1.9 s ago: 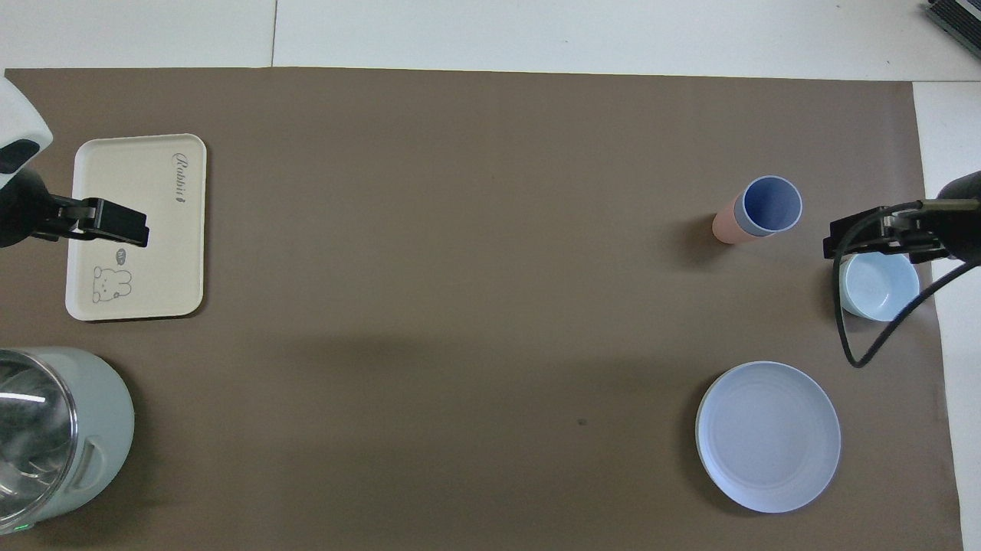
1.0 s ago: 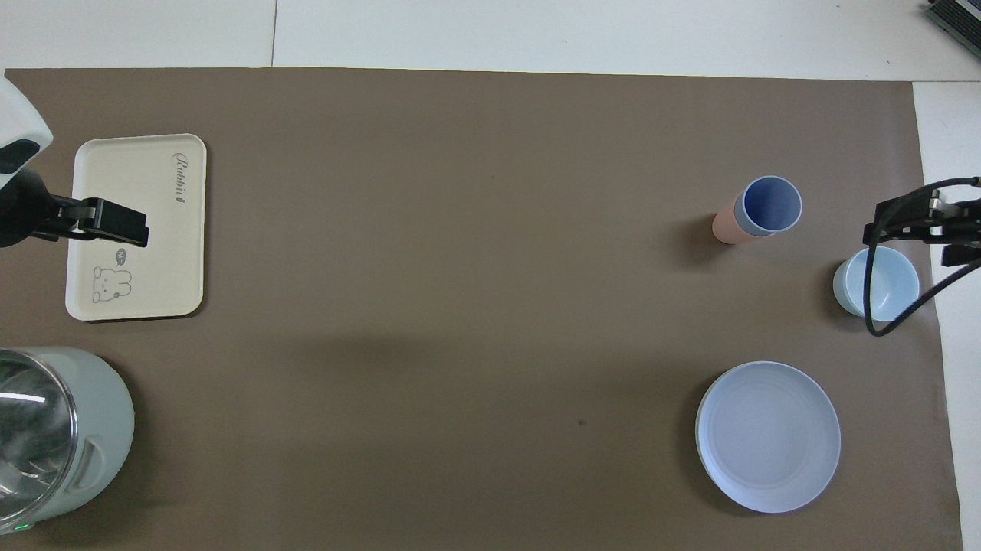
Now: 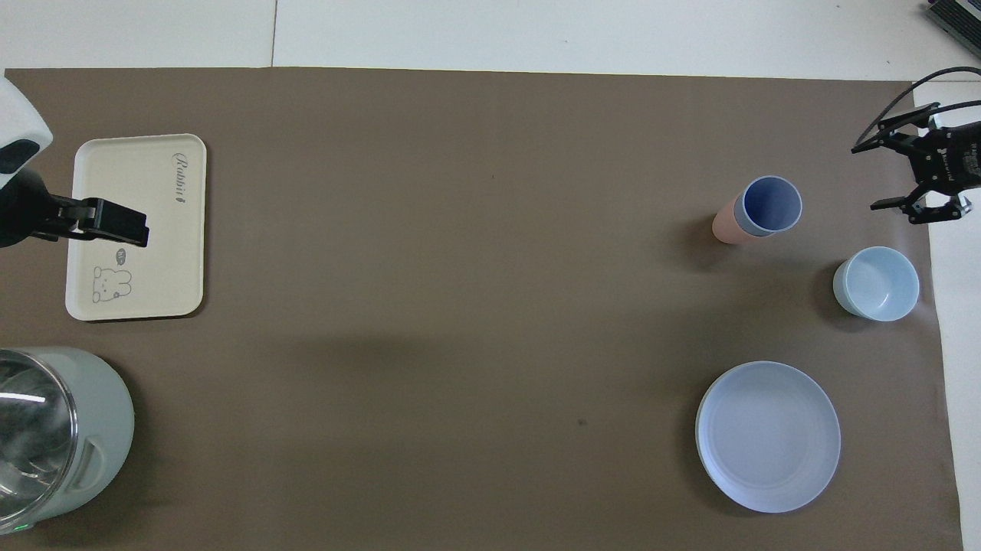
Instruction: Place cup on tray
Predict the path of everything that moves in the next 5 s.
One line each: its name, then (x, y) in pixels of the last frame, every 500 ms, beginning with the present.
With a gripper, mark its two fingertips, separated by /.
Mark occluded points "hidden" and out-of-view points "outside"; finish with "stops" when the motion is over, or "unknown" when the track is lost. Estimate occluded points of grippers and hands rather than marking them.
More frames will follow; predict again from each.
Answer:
blue cup: (760, 210) (760, 210) (760, 210) (760, 210) (751, 218) (692, 219) (581, 210) (497, 202) (451, 198) stops
pink cup: (746, 217) (746, 217) (746, 217) (746, 217) (741, 222) (687, 220) (585, 210) (506, 203) (462, 200) stops
robot's left gripper: (138, 236)/(53, 231) (138, 236)/(53, 231) (138, 236)/(53, 231) (138, 236)/(53, 231) (138, 236)/(53, 231) (137, 236)/(53, 231) (137, 236)/(53, 231) (161, 233)/(79, 232) (322, 184)/(255, 214) (404, 187)/(353, 221) (435, 189)/(397, 215)
robot's right gripper: (878, 201)/(860, 150) (805, 229)/(792, 179) (770, 241)/(759, 192) (755, 242)/(746, 192) (740, 248)/(730, 202) (680, 247)/(663, 201) (589, 244)/(574, 193) (501, 237)/(498, 182) (456, 240)/(459, 184) stops

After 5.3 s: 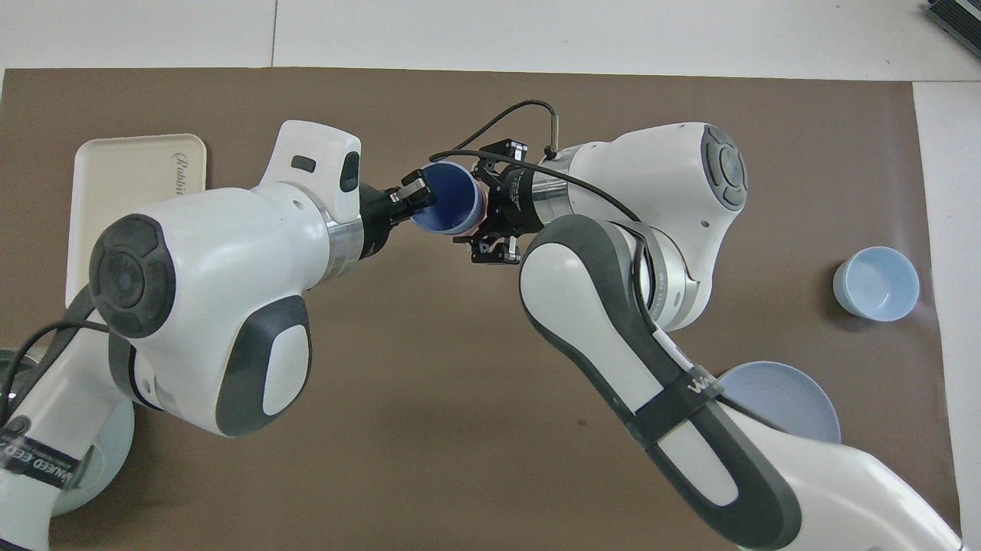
blue cup: (449, 197) (405, 182) (309, 169) (154, 191) (113, 209) (121, 223) (121, 223) (121, 223) hidden hidden (121, 223)
pink cup: (458, 202) (480, 188) (516, 167) (634, 170) (704, 195) (730, 215) (737, 217) (742, 214) stops
robot's left gripper: (426, 193)/(408, 206) (404, 193)/(401, 195) (267, 180)/(264, 183) (103, 196)/(100, 197) (55, 210)/(52, 210) (86, 218)/(80, 219) (87, 202)/(31, 197) (119, 229)/(48, 216) (217, 280)/(147, 276) (222, 270)/(142, 271) (130, 249)/(41, 250)
robot's right gripper: (459, 236)/(463, 181) (461, 231)/(466, 175) (508, 202)/(517, 149) (625, 203)/(639, 158) (715, 233)/(726, 189) (714, 240)/(725, 197) (716, 242)/(730, 198) (739, 239)/(752, 186) (795, 250)/(780, 200) (844, 246)/(794, 224) (830, 265)/(768, 257)

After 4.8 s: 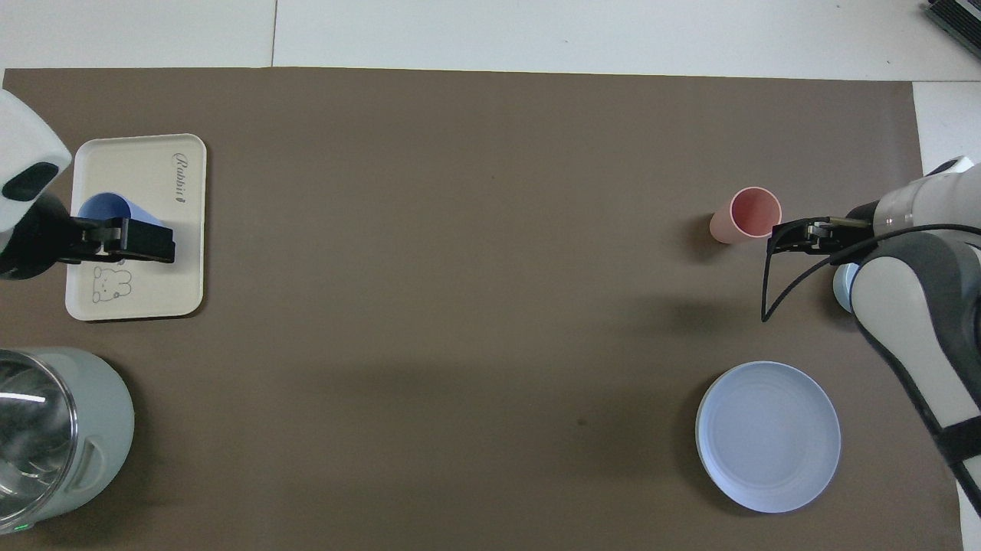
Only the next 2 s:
robot's left gripper: (166, 251)/(79, 254) (110, 244)/(21, 241) (120, 261)/(33, 257) stops
robot's right gripper: (830, 255)/(771, 245) (872, 264)/(800, 259) (887, 259)/(806, 249) stops

